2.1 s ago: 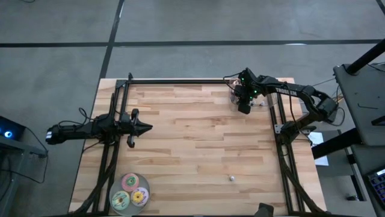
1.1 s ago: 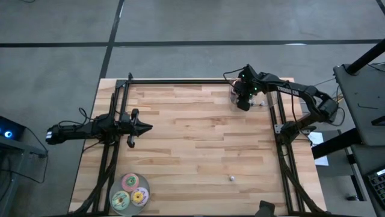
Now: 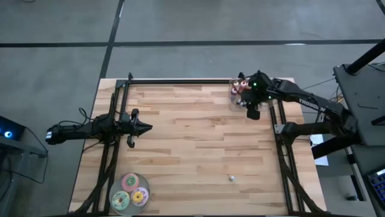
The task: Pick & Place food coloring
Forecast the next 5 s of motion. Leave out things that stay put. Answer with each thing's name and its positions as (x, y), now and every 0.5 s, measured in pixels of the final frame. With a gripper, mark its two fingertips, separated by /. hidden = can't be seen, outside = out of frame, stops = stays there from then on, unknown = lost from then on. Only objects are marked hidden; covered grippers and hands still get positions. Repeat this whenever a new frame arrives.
right gripper: (245, 98)/(245, 105) (242, 118)/(241, 126) (239, 136)/(240, 144) (236, 154)/(240, 162) (233, 171)/(239, 178) (234, 180)/(242, 186) (233, 180)/(241, 186) (232, 179)/(240, 184) (230, 177)/(238, 183) stops

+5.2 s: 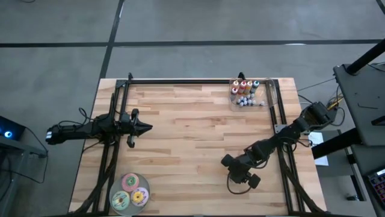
right gripper: (229, 176)/(236, 181) (229, 177)/(235, 181) (230, 177)/(233, 180) (224, 163)/(226, 167) (218, 149)/(219, 153) (220, 129)/(220, 133) (225, 108)/(223, 112) (231, 94)/(229, 98) (240, 93)/(238, 96) (243, 95)/(241, 99) (242, 98)/(240, 102)

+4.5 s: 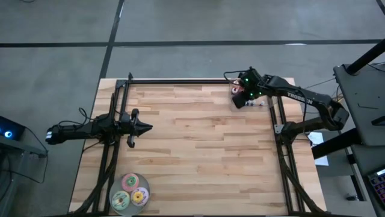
right gripper: (243, 95)/(241, 99) (242, 98)/(240, 102) (242, 101)/(239, 105) (239, 104)/(237, 108) (239, 105)/(236, 109) (238, 107)/(236, 111) (238, 107)/(236, 111) (239, 107)/(235, 111) (239, 106)/(235, 111) (240, 104)/(236, 109) (240, 102)/(237, 107)

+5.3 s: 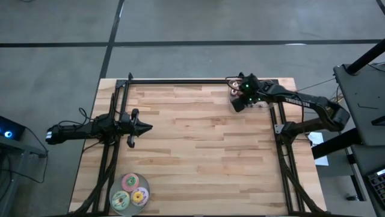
right gripper: (241, 101)/(237, 106) (236, 102)/(233, 105) (227, 110)/(226, 112) (217, 119)/(218, 121) (214, 130)/(215, 131) (227, 133)/(227, 134) (235, 128)/(235, 129) (239, 126)/(239, 127) (240, 127)/(240, 129) (242, 129)/(242, 131) (243, 130)/(243, 131)

